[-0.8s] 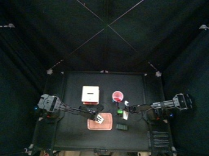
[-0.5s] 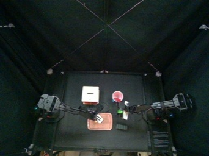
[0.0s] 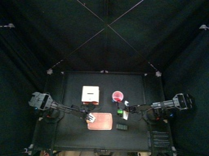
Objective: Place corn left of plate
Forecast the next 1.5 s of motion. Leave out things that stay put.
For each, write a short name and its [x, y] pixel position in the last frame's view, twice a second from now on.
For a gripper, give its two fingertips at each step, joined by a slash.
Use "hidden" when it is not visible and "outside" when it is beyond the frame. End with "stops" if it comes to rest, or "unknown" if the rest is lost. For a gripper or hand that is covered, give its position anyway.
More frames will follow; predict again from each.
orange-yellow toy corn: [89, 119] [82, 120] [80, 121] [80, 121]
robot's left gripper: [89, 116]/[94, 120] [82, 117]/[87, 120] [80, 117]/[85, 121] [80, 118]/[85, 121]

